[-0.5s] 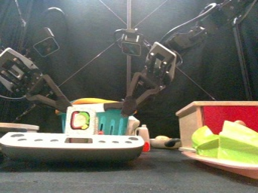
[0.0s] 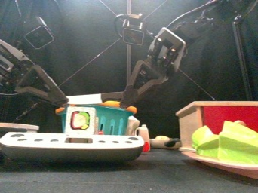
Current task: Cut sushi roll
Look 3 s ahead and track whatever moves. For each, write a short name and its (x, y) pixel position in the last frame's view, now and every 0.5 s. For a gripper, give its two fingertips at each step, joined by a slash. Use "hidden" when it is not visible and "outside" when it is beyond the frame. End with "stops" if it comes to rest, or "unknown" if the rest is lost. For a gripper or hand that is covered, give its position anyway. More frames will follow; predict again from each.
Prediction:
toy knife with white blade and black handle: (98, 98) (97, 102) (97, 108) (97, 115) (96, 125) (96, 124) (97, 122)
left gripper: (66, 104)/(69, 100) (64, 108)/(67, 105) (63, 114)/(66, 110) (63, 120)/(66, 117) (62, 133)/(65, 129) stops
right gripper: (123, 108)/(121, 105) (123, 112)/(121, 110) (124, 118)/(121, 116) (124, 126)/(121, 123) (124, 135)/(121, 133) (124, 135)/(121, 133) (126, 135)/(123, 132)

